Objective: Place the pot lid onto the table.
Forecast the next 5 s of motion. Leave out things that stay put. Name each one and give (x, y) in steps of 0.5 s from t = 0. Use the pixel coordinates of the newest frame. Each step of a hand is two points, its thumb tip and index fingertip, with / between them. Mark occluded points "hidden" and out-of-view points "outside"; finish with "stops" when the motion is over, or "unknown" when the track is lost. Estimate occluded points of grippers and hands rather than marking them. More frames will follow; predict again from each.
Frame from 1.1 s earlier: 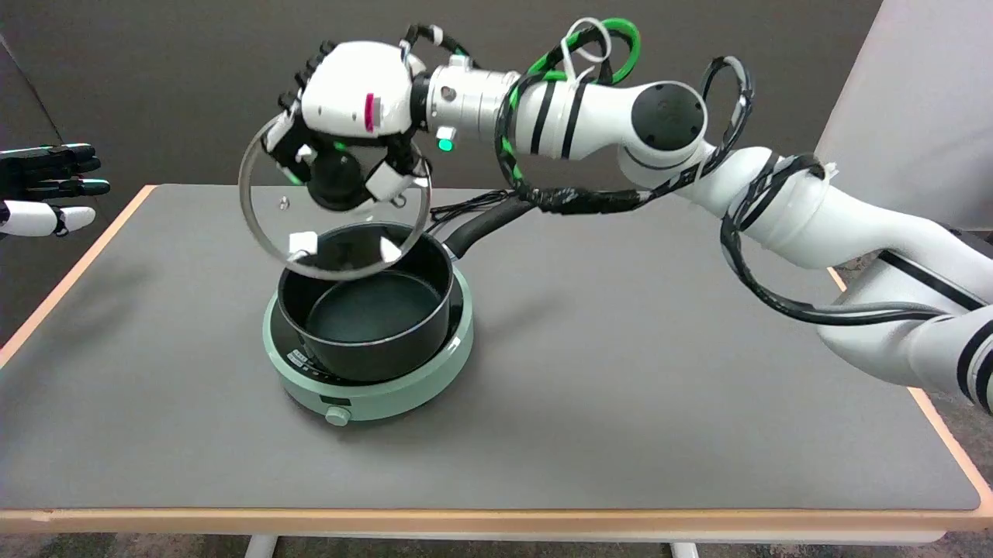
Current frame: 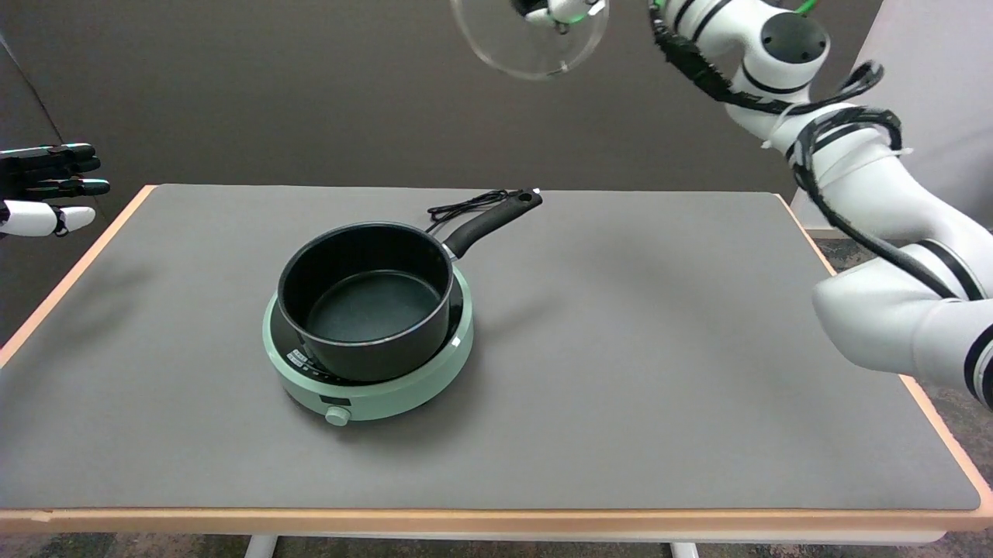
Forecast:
glass pot lid with black knob: (529, 9) (631, 51) (723, 141) (723, 215) (739, 271) (727, 286) (688, 274) (659, 263) (650, 261) stops
right robot hand: (529, 19)/(517, 2) (629, 60)/(621, 44) (723, 149)/(714, 132) (728, 222)/(712, 203) (745, 276)/(727, 253) (732, 289)/(713, 265) (692, 277)/(673, 255) (663, 266)/(644, 245) (655, 259)/(631, 233) (646, 242)/(616, 198) (631, 219)/(608, 142)

